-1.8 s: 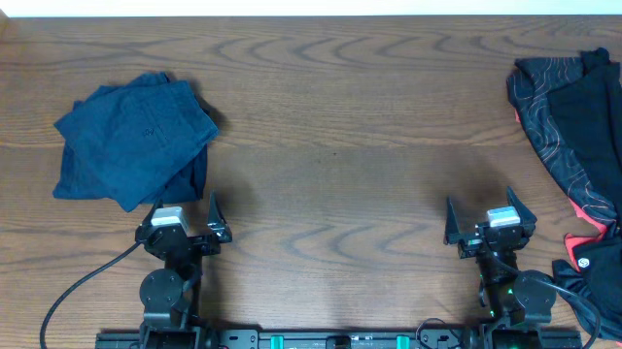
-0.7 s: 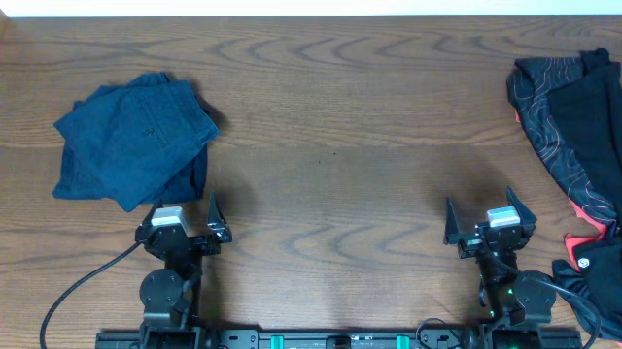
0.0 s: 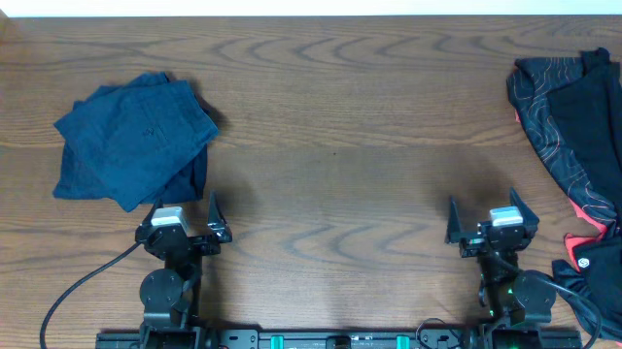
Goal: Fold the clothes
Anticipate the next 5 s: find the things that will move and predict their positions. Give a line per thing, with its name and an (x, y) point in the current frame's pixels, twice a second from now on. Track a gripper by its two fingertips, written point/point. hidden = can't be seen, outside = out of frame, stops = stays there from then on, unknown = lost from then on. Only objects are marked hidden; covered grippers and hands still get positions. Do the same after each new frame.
black t-shirt: (595, 155) (595, 155) (595, 155) (595, 155) (595, 155) (595, 155) (585, 155) (538, 154) (491, 154) (453, 153) (453, 153)
robot's left gripper: (159, 199)/(212, 195) (154, 197)/(208, 191) (167, 176)/(222, 173) (173, 178)/(227, 176) (174, 183)/(227, 181) (174, 184)/(228, 182) (174, 184)/(228, 182) (174, 184)/(228, 182) (174, 184)/(228, 182) (183, 167)/(236, 168) (284, 141)/(323, 150)
robot's right gripper: (453, 197)/(509, 190) (479, 194)/(537, 200) (478, 179)/(535, 184) (573, 216)/(615, 243) outside outside outside (620, 181)/(620, 181) (417, 122)/(417, 122) (407, 90)/(437, 90) (490, 134)/(531, 143)

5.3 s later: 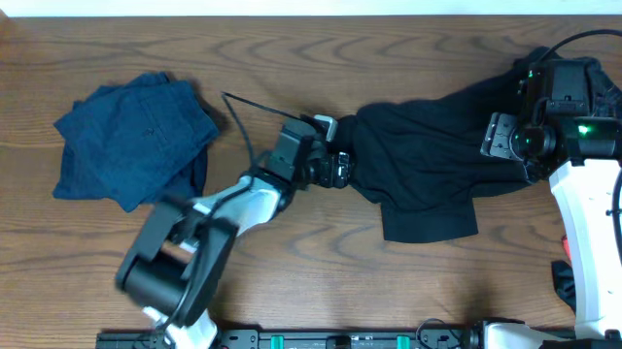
black t-shirt: (453, 153) (447, 151) (424, 139) (401, 127) (378, 115) (374, 118) (338, 150) (324, 163) stops
robot's left gripper: (326, 148)/(357, 159) (324, 127)/(324, 127) (213, 76)/(252, 65) (327, 164)/(365, 159) (380, 187)/(412, 175) (382, 186)/(383, 186) (264, 221)/(265, 220) (224, 204)/(225, 204) stops
robot's right gripper: (493, 137)/(535, 147) (494, 144)/(534, 153) (493, 144)/(534, 153) (493, 145)/(534, 154) (493, 149)/(534, 158) (492, 149)/(534, 158) (492, 154)/(534, 162) (464, 194)/(501, 203) (442, 213)/(471, 230) (454, 197)/(476, 216) (468, 210)/(468, 210)

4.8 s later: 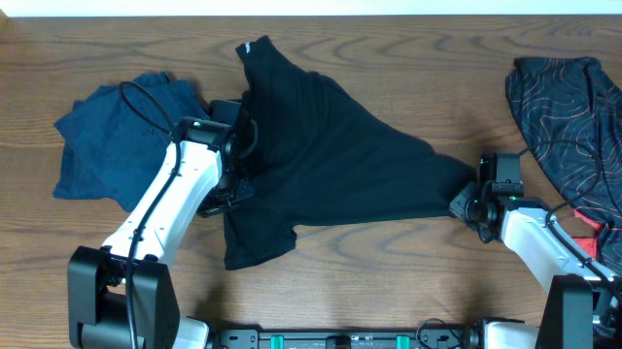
black t-shirt: (322, 165) (327, 169) (333, 174) (364, 125) (381, 73) (373, 128) (361, 162) (355, 152) stops
robot's left gripper: (226, 203)/(227, 203) (221, 164)/(222, 163) (164, 104)/(166, 104) outside outside (250, 168)/(251, 168) (249, 231)/(251, 231) (249, 156)/(250, 156) (241, 145)/(242, 145) (225, 143)/(257, 138) (275, 156)/(286, 157)
robot's right gripper: (466, 209)/(466, 209) (531, 138)/(531, 138) outside (580, 38)/(580, 38) (606, 20)/(606, 20) (536, 169)/(536, 169) (517, 201)/(517, 201) (512, 154)/(512, 154) (493, 149)/(493, 149) (493, 143)/(508, 147) (480, 171)/(485, 172)

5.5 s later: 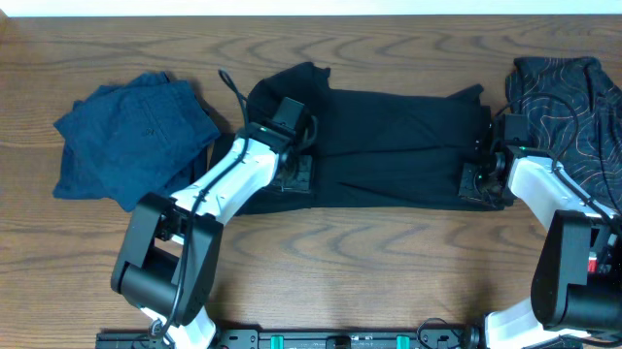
robot's left gripper: (286, 176)/(311, 180) (304, 185)/(327, 195) (307, 186)/(308, 187) (305, 138)/(306, 139) (278, 127)/(306, 140) (227, 70)/(267, 75) (244, 60)/(277, 65) (271, 74)/(272, 74) (275, 62)/(276, 63) stops
robot's right gripper: (469, 192)/(476, 194) (469, 192)/(476, 194) (469, 192)/(476, 194) (469, 192)/(476, 194) (469, 193)/(476, 195) (484, 121)/(509, 127) (478, 126)/(505, 133) (483, 119)/(496, 122) (467, 94)/(487, 98) (473, 86)/(496, 93) (477, 88)/(482, 89)

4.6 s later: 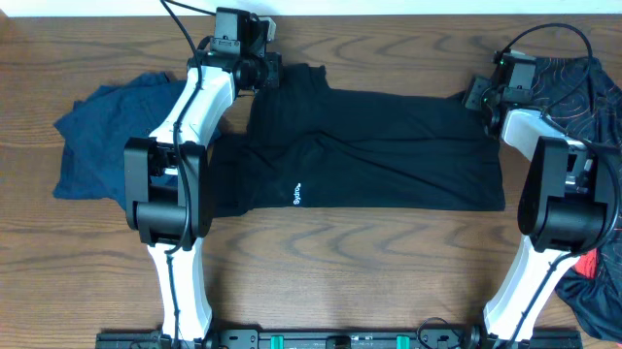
black t-shirt: (354, 149) (354, 149) (353, 154) (351, 165) (350, 176) (350, 178) (350, 178) (350, 178) (352, 179) (361, 182) (366, 179)
robot's left gripper: (277, 63)/(278, 63) (278, 67)/(279, 67) (272, 82)/(273, 82) (257, 135)/(258, 135) (245, 168)/(246, 168) (224, 180)/(230, 179) (233, 175)/(239, 175) (248, 173)/(254, 173) stops
robot's right gripper: (475, 85)/(497, 91) (478, 90)/(478, 90) (499, 108)/(499, 108) (506, 160)/(506, 160) (513, 168)/(516, 170) (525, 175)/(529, 177) (522, 175)/(536, 181) (489, 185)/(522, 197) (482, 186)/(497, 191) (524, 190)/(524, 190) (463, 162)/(463, 162)

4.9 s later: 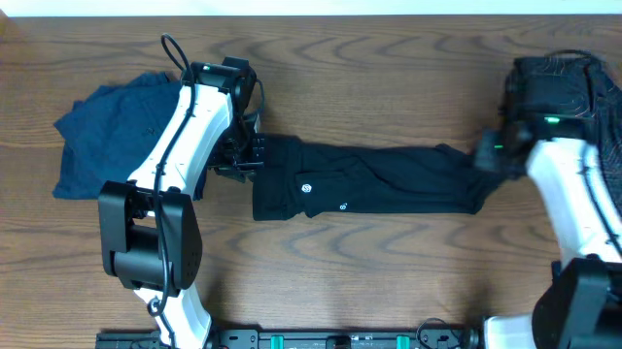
black t-shirt: (367, 179) (361, 179) (357, 179) (357, 179) (362, 182) (339, 183) (311, 182) (340, 185) (354, 184) stops
robot's left gripper: (248, 175)/(254, 175) (248, 175)/(254, 175) (244, 172)/(260, 172) (260, 165)/(284, 165) (291, 177)/(304, 179) (258, 190)/(260, 190) (262, 139)/(263, 139) (371, 170)/(372, 170) (386, 152)/(388, 153) (357, 140)/(375, 148) (273, 138)/(292, 139)
robot's right gripper: (486, 161)/(486, 161) (403, 171)/(418, 168) (384, 175)/(403, 170) (437, 137)/(477, 136) (443, 141)/(483, 141) (449, 141)/(488, 144) (458, 146)/(497, 150) (458, 151)/(497, 155) (458, 155)/(498, 159) (438, 169)/(476, 167) (371, 202)/(401, 186)

